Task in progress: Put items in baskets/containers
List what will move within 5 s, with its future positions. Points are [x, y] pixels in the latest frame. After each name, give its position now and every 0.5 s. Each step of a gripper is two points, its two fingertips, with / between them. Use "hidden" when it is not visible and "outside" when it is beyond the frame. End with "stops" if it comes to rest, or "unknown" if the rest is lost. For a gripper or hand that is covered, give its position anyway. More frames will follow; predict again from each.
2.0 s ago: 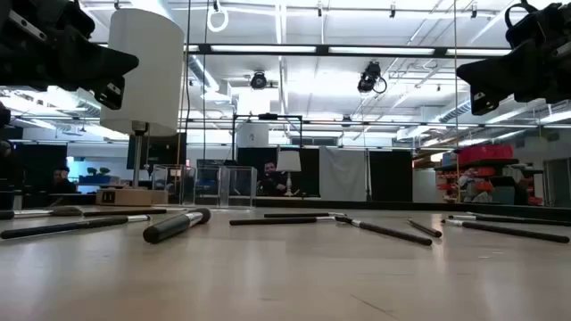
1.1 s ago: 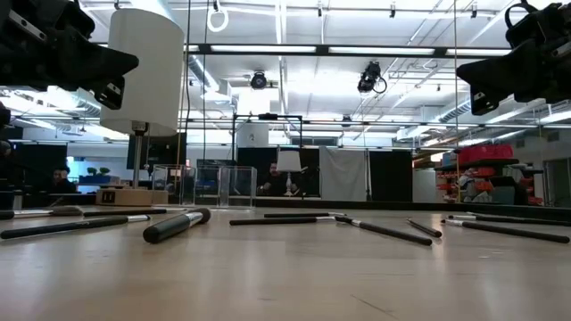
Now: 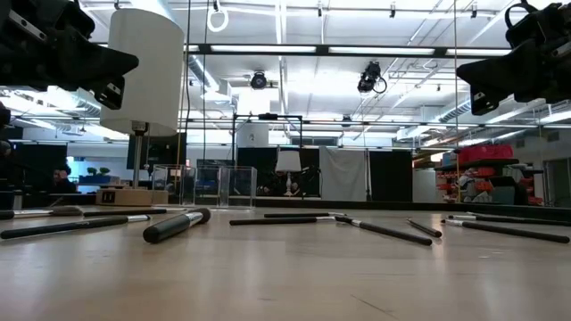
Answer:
robot's right gripper: [460, 73]/[458, 75] [459, 70]/[457, 72] outside [440, 8]/[439, 8] [385, 67]/[385, 69] [436, 135]/[439, 141] [469, 192]/[477, 198] [452, 215]/[466, 215] [456, 231]/[467, 231] [468, 237]/[474, 236] [473, 238]/[476, 237]

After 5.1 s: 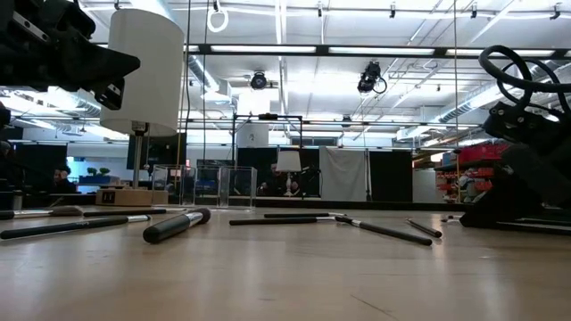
slim black makeup brush: [509, 226] [503, 226] [473, 223] [484, 224] [479, 226] [479, 226] [479, 226] [472, 224] [465, 222] [452, 214] [419, 170]
fine-tipped black makeup brush: [425, 228] [425, 228] [414, 228] [400, 227] [398, 227] [402, 227] [397, 227] stops
robot's left gripper: [137, 65]/[137, 65] [137, 65]/[137, 65] [137, 65]/[137, 65] [137, 65]/[137, 65] [137, 65]/[137, 65] [137, 65]/[137, 65] [137, 65]/[137, 65] [137, 65]/[137, 65] [137, 65]/[137, 65] [138, 56]/[138, 56] [157, 79]/[157, 78]
robot's right gripper: [473, 238]/[476, 237] [458, 230]/[458, 230] [425, 223]/[425, 223] [424, 225]/[429, 223] [434, 228]/[441, 229] [445, 241]/[446, 239] [441, 243]/[443, 241] [438, 239]/[438, 239] [420, 227]/[420, 227] [408, 210]/[409, 210] [373, 163]/[374, 163]

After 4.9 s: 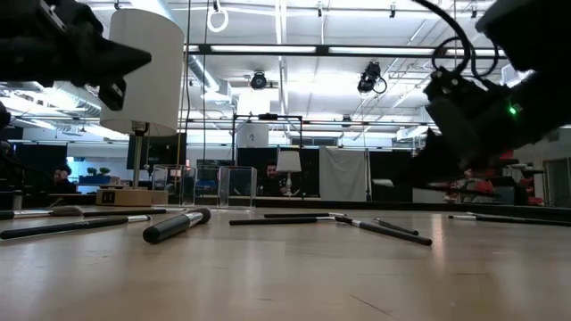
slim black makeup brush: [434, 188] [357, 100] [339, 62] [322, 24] [327, 19] [327, 12] [322, 27] [297, 87] [272, 106] [234, 128] [221, 141]
robot's left gripper: [151, 63]/[151, 63] [183, 103]/[180, 100] [276, 86]/[267, 73] [325, 49]/[318, 33] [334, 20]/[328, 3] [334, 2]/outside [328, 17]/[328, 16] [305, 115]/[305, 114] [275, 112]/[275, 111] [232, 136]/[232, 136] [219, 150]/[220, 150]
robot's right gripper: [390, 181]/[390, 181] [329, 86]/[330, 86] [296, 43]/[297, 44] outside outside outside outside [320, 57]/[328, 69] [305, 90]/[315, 104] [297, 81]/[305, 94] [297, 82]/[305, 93]

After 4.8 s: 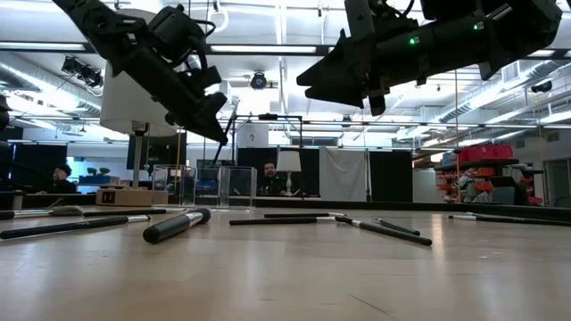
slim black makeup brush: [226, 133] [214, 152] [215, 158] [215, 163] [214, 169] [212, 174] [210, 180] stops
robot's left gripper: [224, 142]/[224, 142] [214, 158]/[215, 158] [214, 168]/[215, 168] [216, 168]/[217, 168] [215, 169]/[218, 168] [214, 169]/[218, 168] [214, 169]/[220, 168] [219, 154]/[226, 149] [230, 98]/[229, 91] [240, 136]/[239, 133] [168, 173]/[169, 174]
robot's right gripper: [297, 82]/[305, 94] [296, 77]/[304, 89] [295, 68]/[303, 82] [295, 68]/[303, 82] [295, 69]/[303, 82] [295, 68]/[302, 82] [295, 68]/[302, 82] [295, 70]/[303, 83] [300, 116]/[308, 124] [324, 157]/[330, 159] [325, 139]/[330, 144]

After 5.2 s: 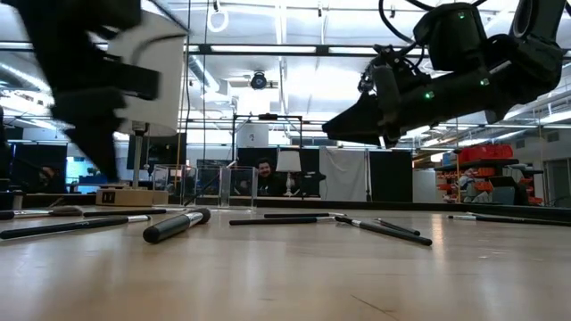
flat brown-bristled makeup brush: [25, 214] [25, 214] [25, 214] [24, 214] [30, 197] [75, 153] [85, 226] [70, 226] [70, 226] [71, 226] [79, 226]
long black blush brush: [87, 224] [87, 224] [87, 224] [87, 224] [87, 224] [97, 224] [137, 224] stops
robot's left gripper: [108, 176]/[110, 179] [17, 169]/[23, 169] [25, 210]/[41, 206] [15, 226]/[18, 228] [7, 197]/[8, 198] [120, 108]/[120, 107] [177, 82]/[177, 82] [172, 127]/[173, 123] [159, 163]/[174, 146] [137, 199]/[149, 193] [149, 189]/[167, 178]
robot's right gripper: [322, 130]/[327, 136] [322, 124]/[327, 135] [340, 68]/[337, 90] [362, 44]/[356, 70] [361, 44]/[356, 70] [329, 12]/[326, 41] [296, 53]/[297, 80] [287, 49]/[288, 75] [296, 54]/[295, 79] [300, 66]/[298, 87] [299, 67]/[297, 88]

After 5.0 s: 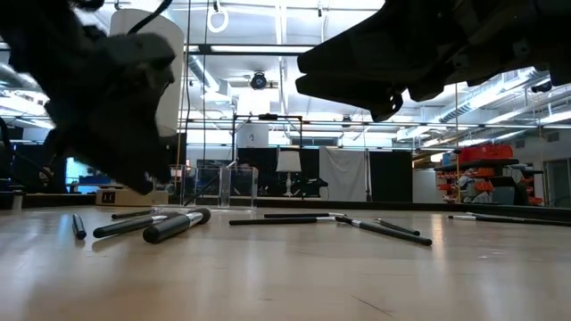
flat brown-bristled makeup brush: [79, 226] [79, 226] [78, 226] [74, 226] [62, 223] [46, 218] [46, 218] [46, 218] [46, 218] [46, 218] hidden
long black blush brush: [137, 224] [137, 224] [137, 224] [128, 223] [115, 221] [102, 220] [90, 220] [73, 218] stops
robot's left gripper: [149, 189]/[167, 178] [142, 177]/[159, 183] [127, 201]/[156, 202] [131, 219]/[152, 222] [126, 226]/[132, 230] [126, 231]/[127, 232] [118, 224]/[119, 225] [117, 195]/[117, 195] [103, 193]/[107, 195] [99, 198]/[95, 198] [96, 211]/[87, 217]
robot's right gripper: [299, 67]/[297, 88] [299, 67]/[297, 88] [299, 67]/[297, 88] [298, 65]/[297, 86] [298, 65]/[297, 86] [298, 64]/[297, 85] [299, 64]/[297, 85] [299, 61]/[297, 83] [299, 61]/[297, 83] [297, 61]/[296, 84] [294, 45]/[294, 72]

